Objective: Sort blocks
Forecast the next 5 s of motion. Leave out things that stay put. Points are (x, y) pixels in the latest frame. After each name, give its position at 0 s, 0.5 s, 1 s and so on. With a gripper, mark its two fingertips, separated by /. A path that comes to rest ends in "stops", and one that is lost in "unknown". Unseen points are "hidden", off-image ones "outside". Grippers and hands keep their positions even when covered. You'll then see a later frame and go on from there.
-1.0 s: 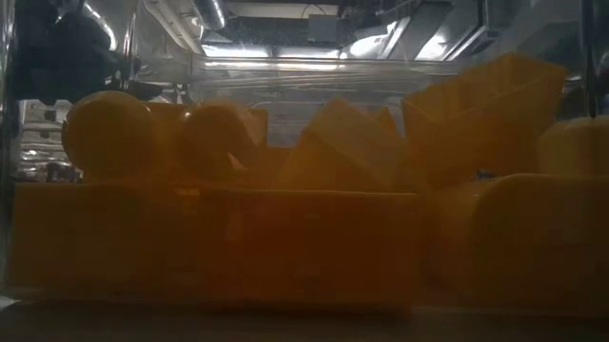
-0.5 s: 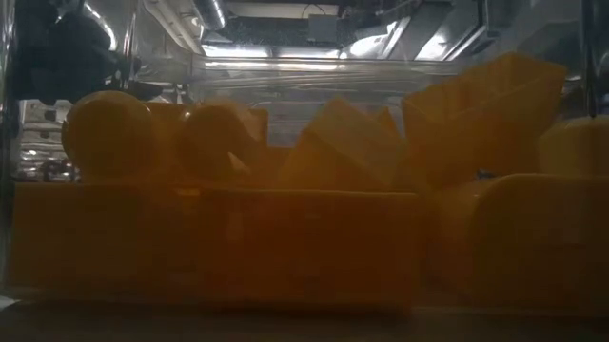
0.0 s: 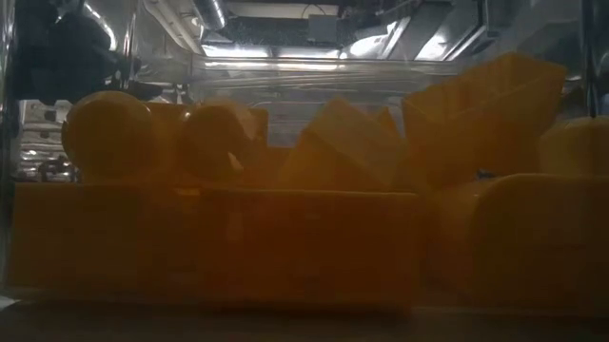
robot's right gripper: outside outside outside outside outside outside outside (501, 21)/(490, 26) outside (545, 13)/(517, 18) (527, 58)/(505, 57)

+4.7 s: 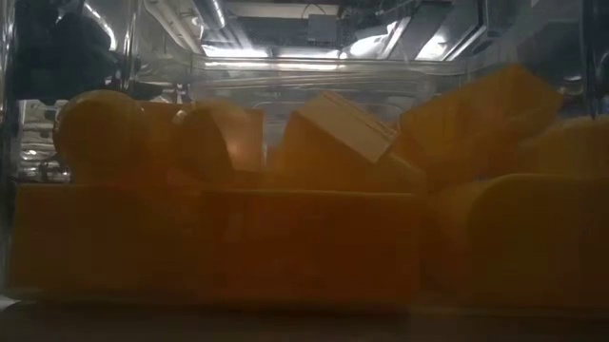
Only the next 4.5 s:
robot's right gripper: (540, 42)/(514, 42) (528, 58)/(506, 56) stops

